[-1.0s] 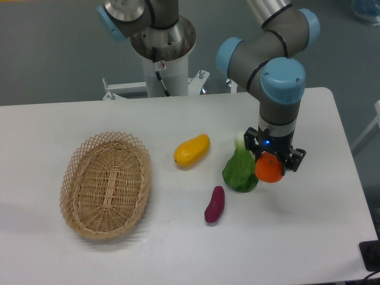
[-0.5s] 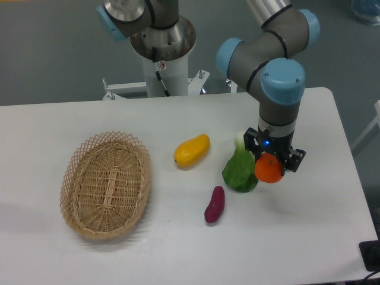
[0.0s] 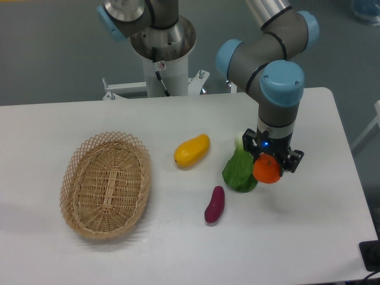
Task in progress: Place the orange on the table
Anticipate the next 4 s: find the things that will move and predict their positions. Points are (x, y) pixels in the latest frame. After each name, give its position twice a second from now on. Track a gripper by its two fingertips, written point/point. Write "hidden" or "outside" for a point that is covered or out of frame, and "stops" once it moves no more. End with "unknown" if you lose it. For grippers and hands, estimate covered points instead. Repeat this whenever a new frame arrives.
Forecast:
orange: (267, 168) (259, 179) (234, 195) (209, 212) (184, 229) stops
gripper: (278, 173)/(258, 164) (272, 181)/(253, 172) (232, 218)/(212, 211) (200, 231)/(178, 223) (202, 232)/(171, 221) (225, 216)/(192, 207) (263, 194)/(229, 184) (284, 175)/(254, 160) (288, 163)/(262, 143)

